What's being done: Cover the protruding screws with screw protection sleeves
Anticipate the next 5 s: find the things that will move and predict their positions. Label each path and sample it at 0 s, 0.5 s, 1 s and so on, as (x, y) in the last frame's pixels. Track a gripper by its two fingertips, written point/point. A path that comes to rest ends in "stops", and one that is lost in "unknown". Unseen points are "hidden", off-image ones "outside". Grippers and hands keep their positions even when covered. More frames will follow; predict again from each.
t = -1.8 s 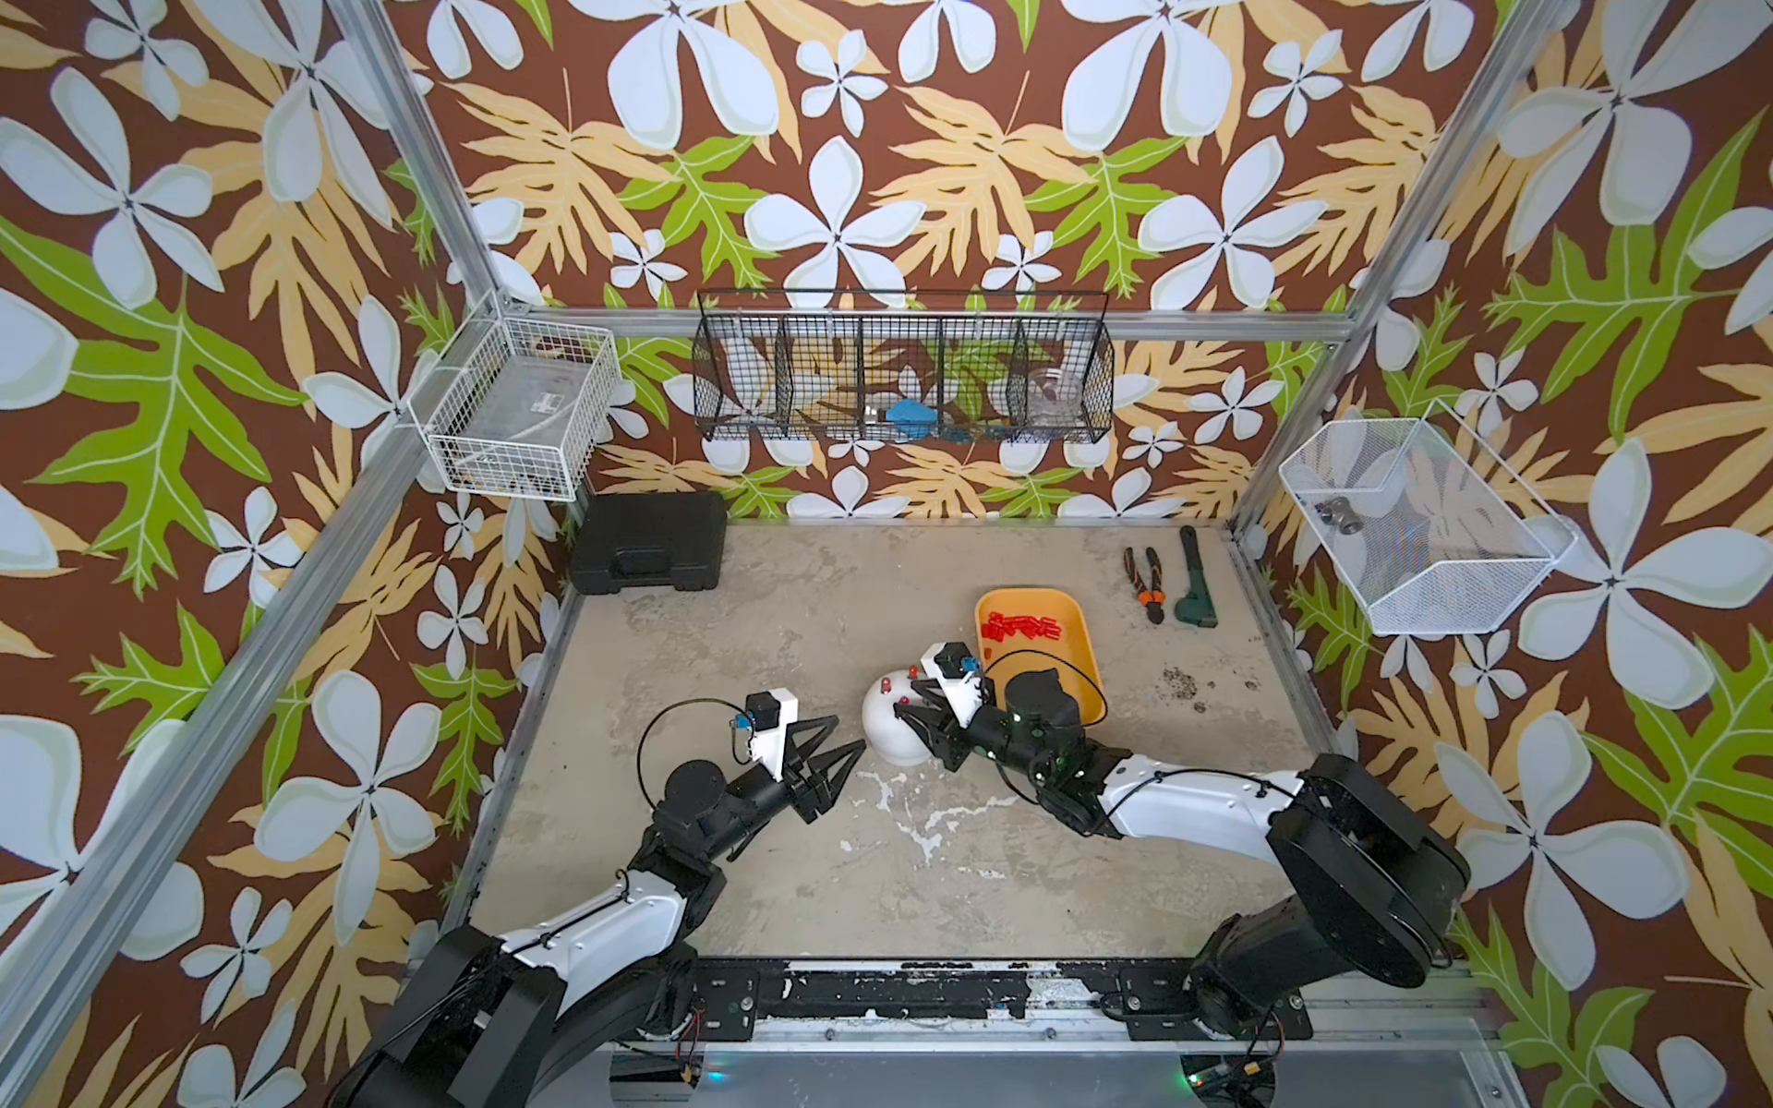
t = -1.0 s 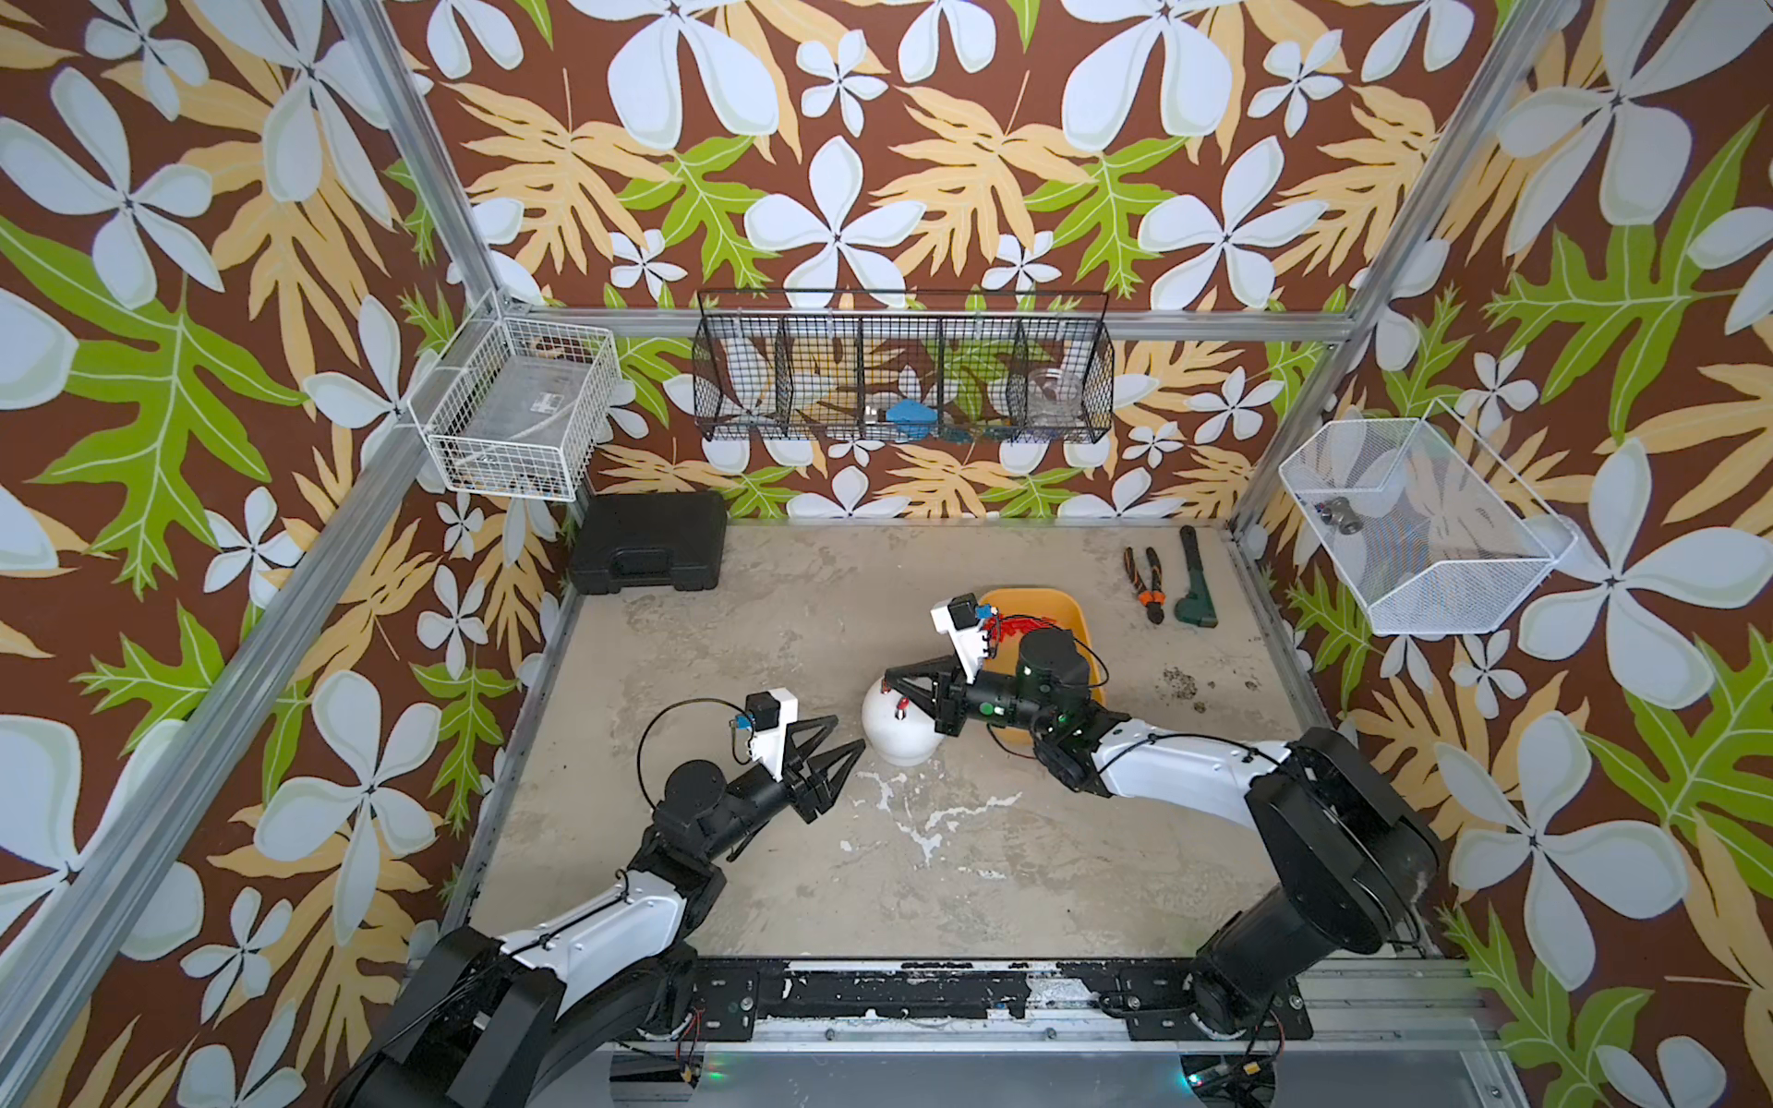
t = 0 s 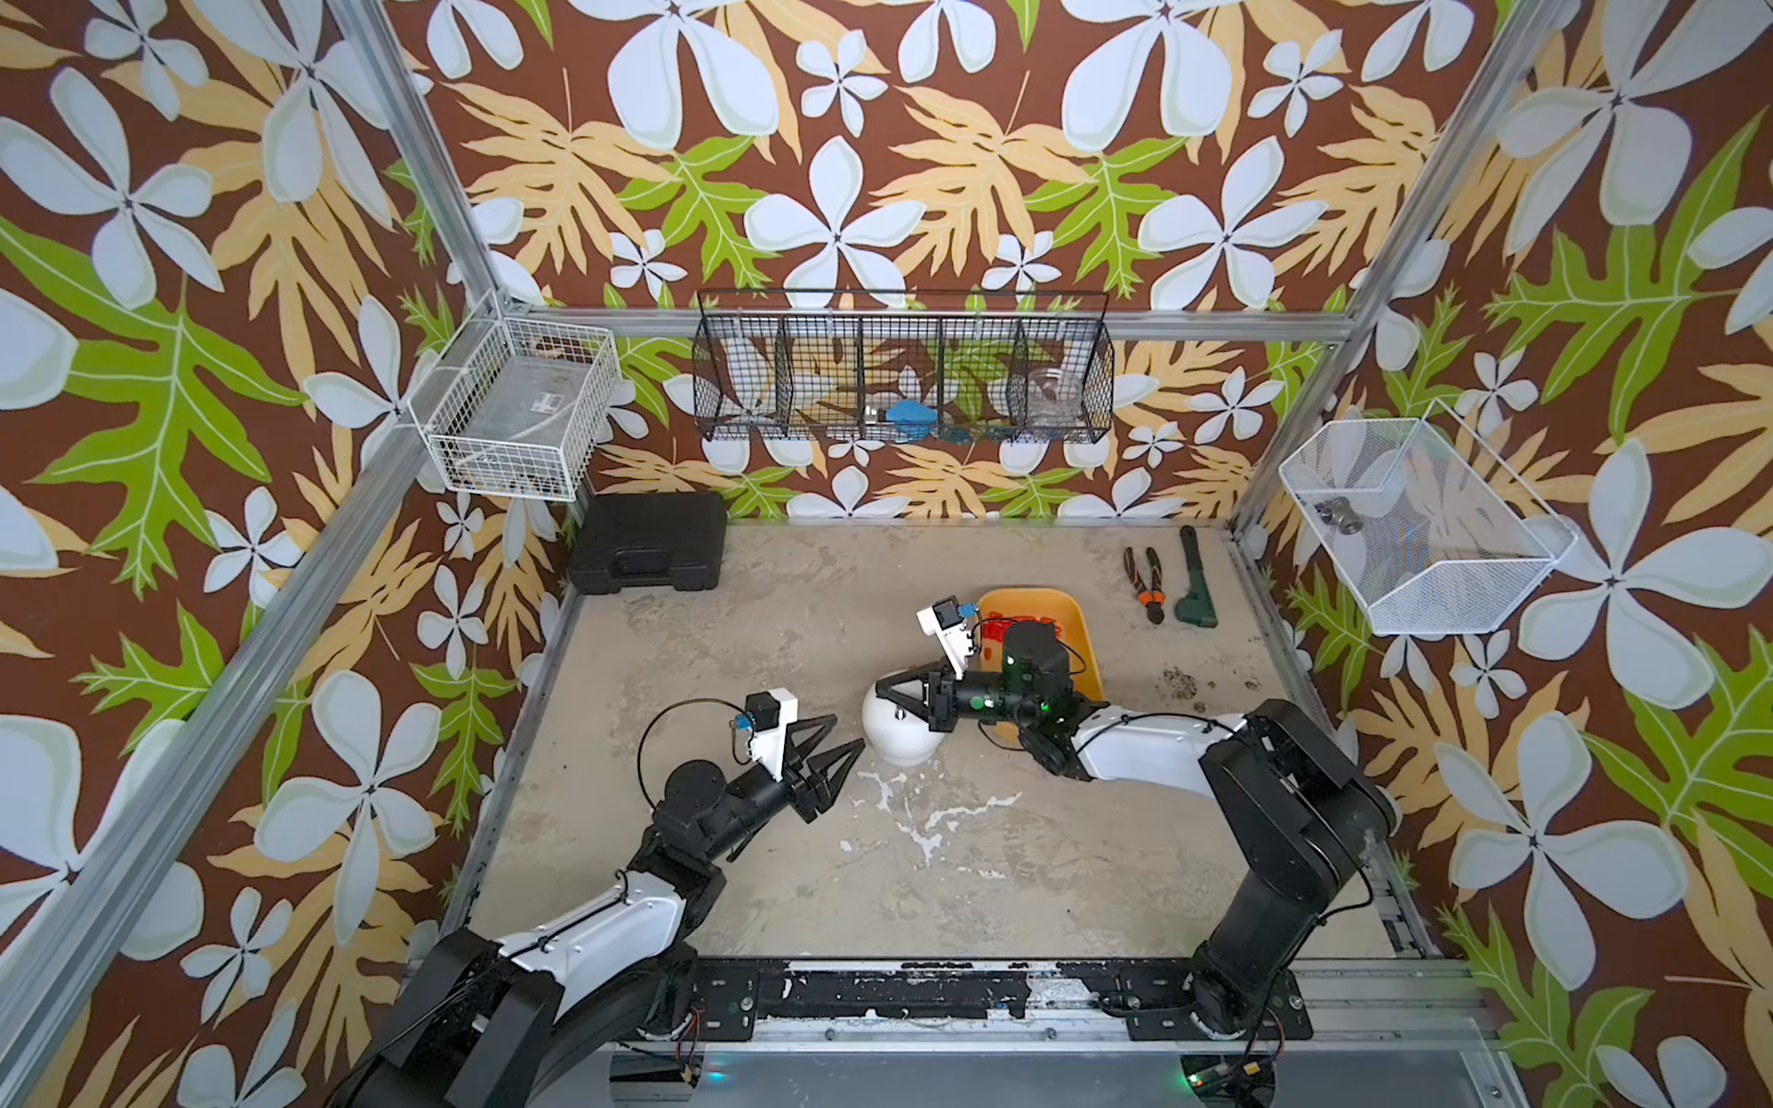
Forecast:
robot's right gripper: (877, 688)/(878, 687) (876, 682)/(877, 682) (878, 677)/(879, 676) (880, 664)/(881, 664) (893, 651)/(916, 642) (912, 728)/(949, 734) (902, 709)/(935, 735) (905, 703)/(937, 737) (902, 700)/(934, 737) (904, 701)/(939, 738) (938, 675)/(982, 695)

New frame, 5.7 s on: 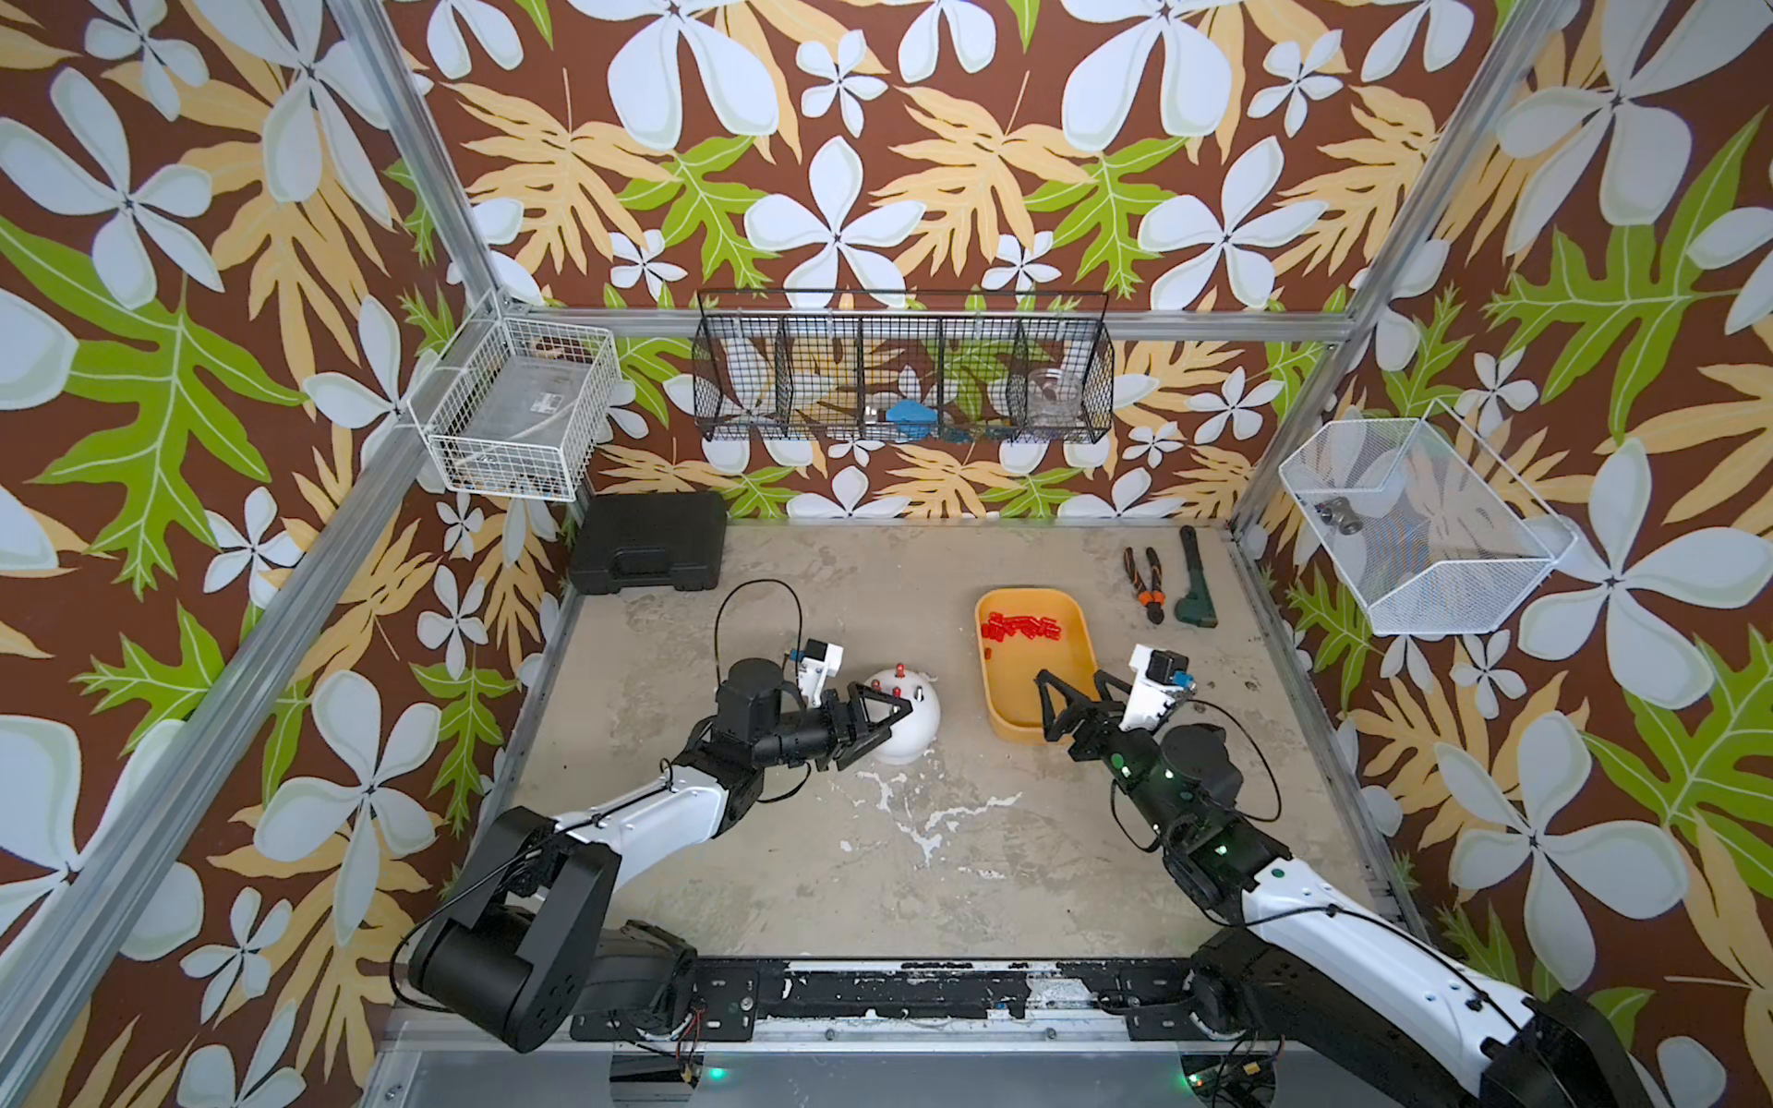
robot's left gripper: (891, 730)/(910, 707) (883, 733)/(903, 702) (879, 709)/(903, 675) (827, 704)/(852, 675) (766, 740)/(805, 732) (757, 723)/(798, 734) stops
robot's right gripper: (1041, 674)/(1095, 675) (1056, 703)/(1106, 702) (1054, 703)/(1101, 698) (977, 630)/(1000, 620) (911, 652)/(926, 651) (901, 666)/(919, 664) (892, 673)/(910, 670) (886, 674)/(902, 670) stops

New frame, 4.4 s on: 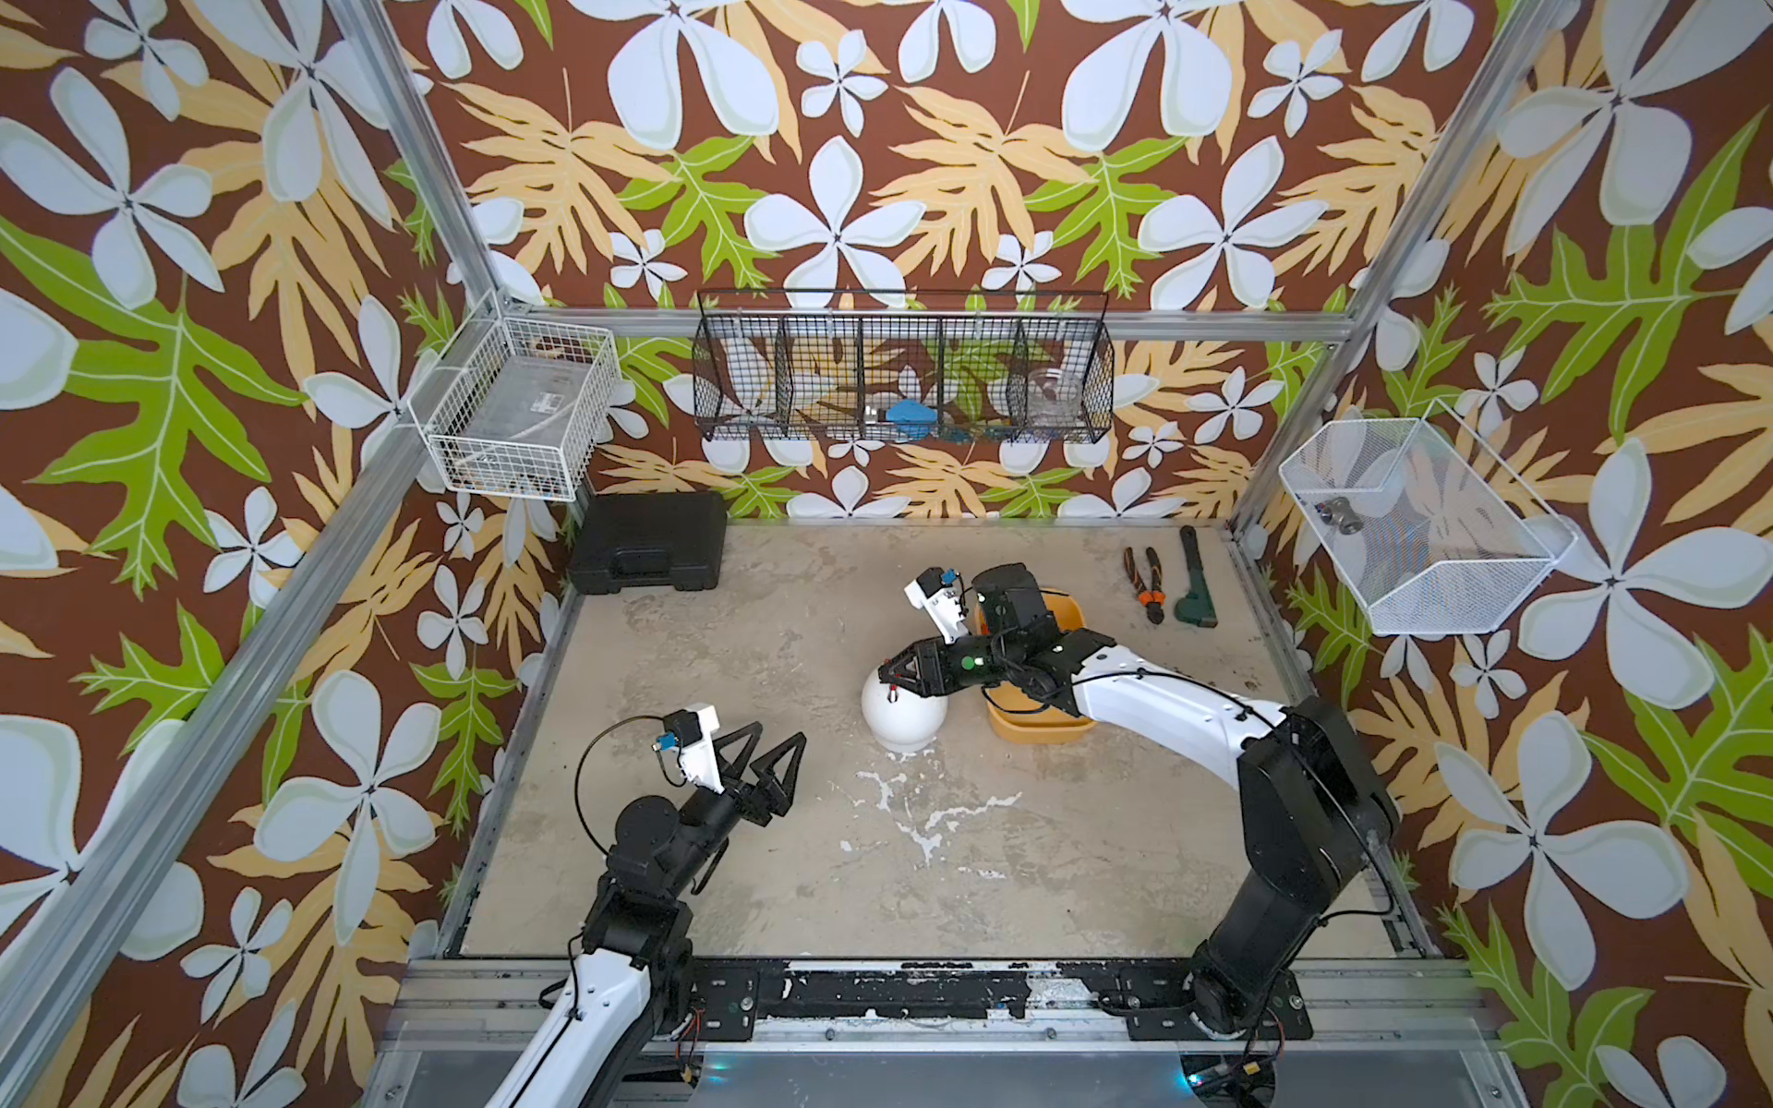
robot's right gripper: (880, 673)/(895, 669) (877, 672)/(893, 668) (880, 672)/(895, 667) (887, 651)/(892, 650) (868, 681)/(869, 681) (869, 678)/(870, 678) (871, 690)/(872, 690) (869, 658)/(870, 659) (873, 669)/(874, 669) (875, 673)/(876, 674) (931, 619)/(937, 619)

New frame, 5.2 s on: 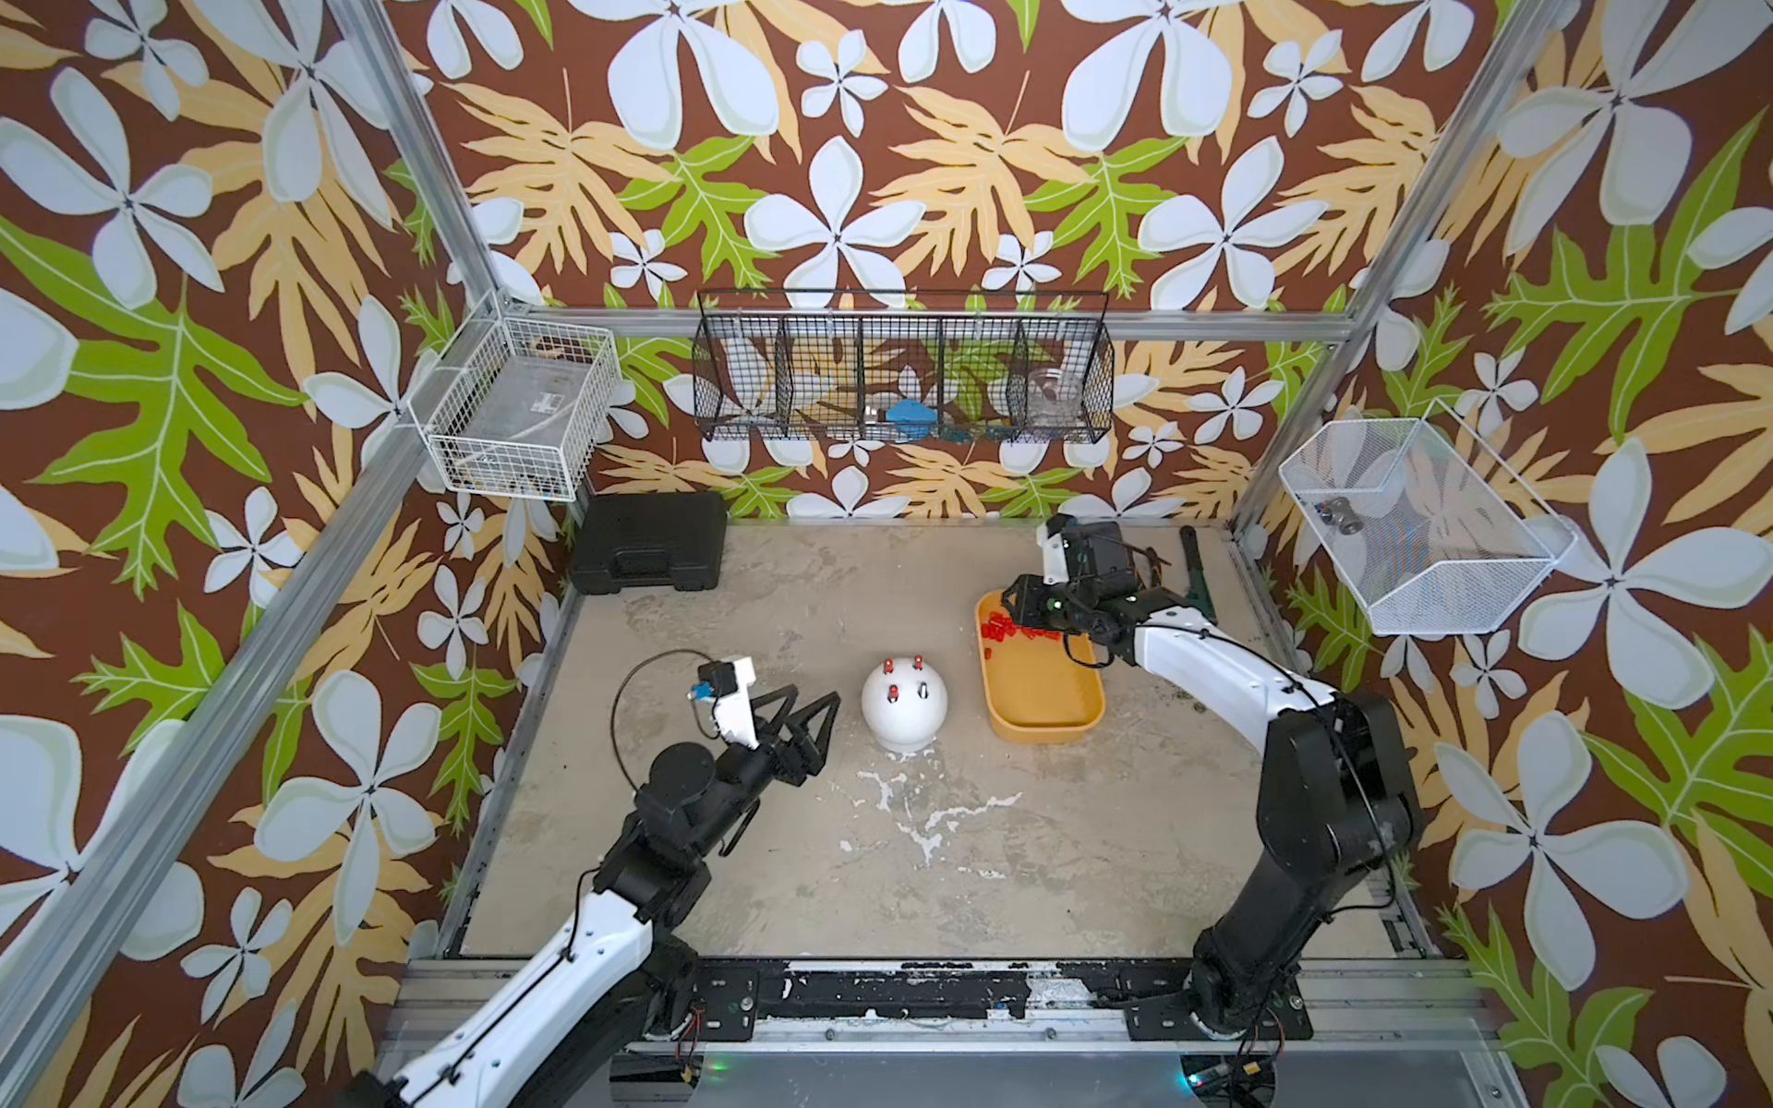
robot's left gripper: (796, 689)/(836, 697) (831, 681)/(875, 692) (827, 689)/(871, 701) (825, 691)/(869, 703) (825, 691)/(869, 703) (824, 693)/(868, 705) (823, 694)/(867, 706) (822, 693)/(867, 705) (822, 694)/(866, 706) (814, 706)/(858, 718) (806, 727)/(848, 748)
robot's right gripper: (1000, 597)/(1022, 600) (1005, 616)/(1019, 614) (989, 626)/(1002, 622) (989, 626)/(1002, 623) (995, 623)/(1000, 622) (995, 622)/(1010, 620) (995, 629)/(1008, 627) (995, 634)/(1003, 633) (1007, 622)/(1013, 622) (1013, 639)/(1019, 640) (984, 673)/(987, 672)

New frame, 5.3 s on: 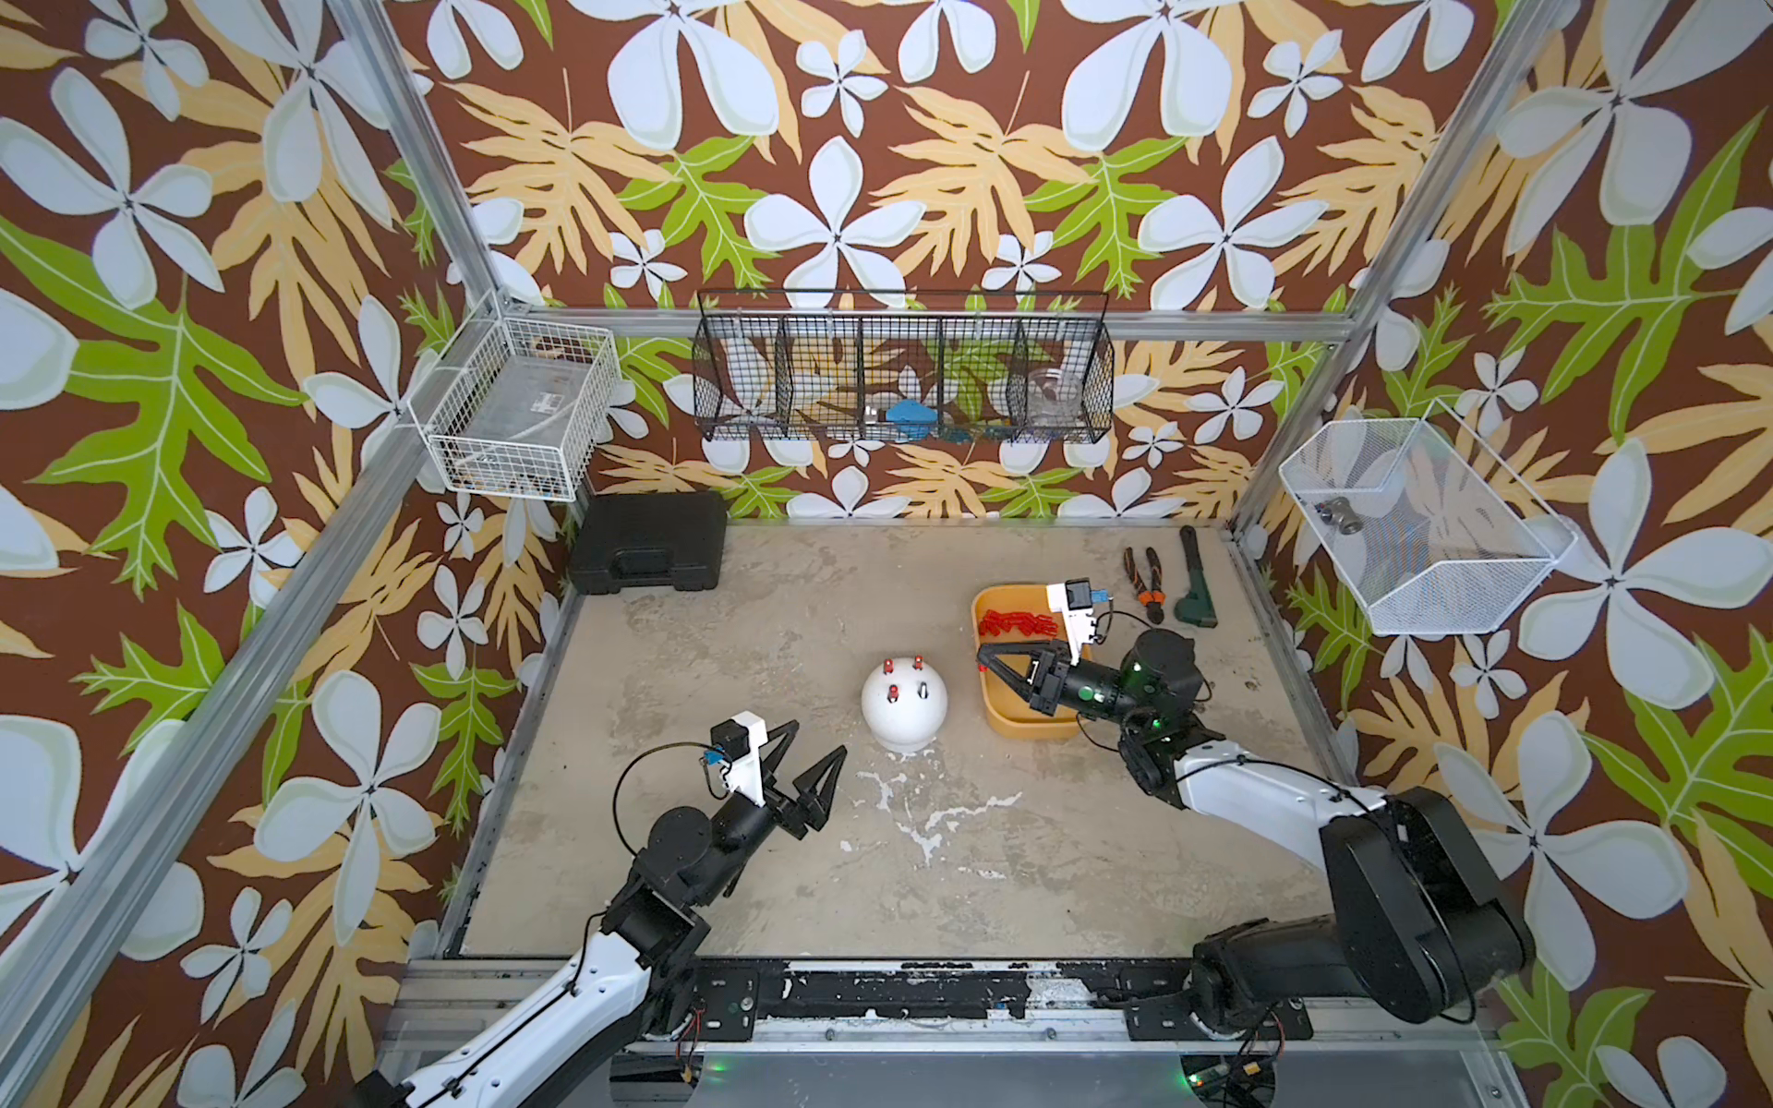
red screw sleeve: (978, 654) (950, 661) (936, 664) (927, 664) (922, 662) (918, 666) (922, 669) (919, 682) (917, 691) stops
robot's right gripper: (980, 652)/(982, 650) (949, 662)/(951, 660) (938, 659)/(940, 657) (925, 665)/(928, 662) (925, 657)/(928, 654) (920, 668)/(923, 665) (925, 670)/(928, 668) (919, 681)/(922, 678) (918, 688)/(922, 685) stops

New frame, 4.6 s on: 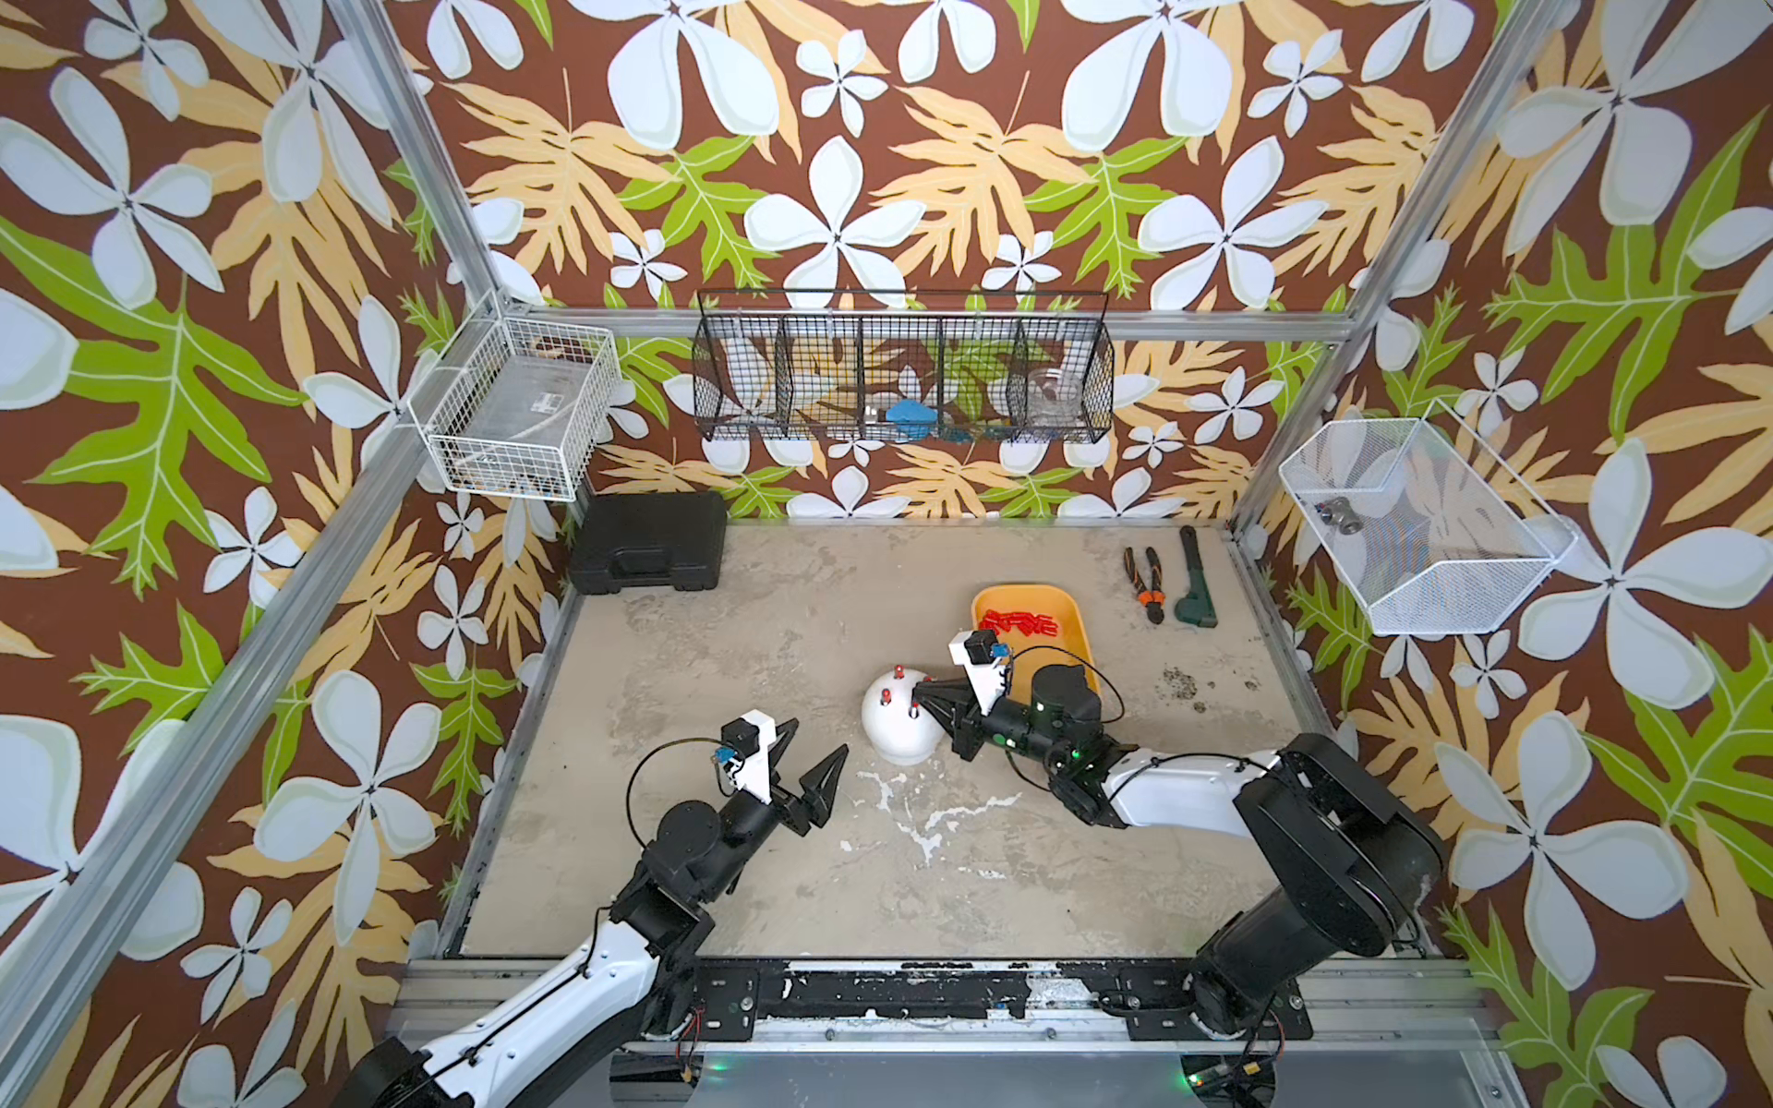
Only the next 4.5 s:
robot's left gripper: (797, 722)/(844, 747) (798, 722)/(845, 747) (799, 722)/(846, 747) (799, 722)/(846, 747) (799, 722)/(846, 747) (797, 718)/(845, 741) (645, 708)/(720, 687) (638, 700)/(710, 681) (645, 680)/(717, 664) (653, 679)/(724, 666)
robot's right gripper: (914, 694)/(918, 690) (915, 697)/(919, 692) (910, 699)/(914, 694) (904, 681)/(927, 658) (898, 696)/(898, 696) (904, 691)/(908, 689) (1105, 631)/(1182, 639) (1152, 690)/(1228, 706) (1154, 672)/(1227, 686) (1140, 673)/(1214, 682)

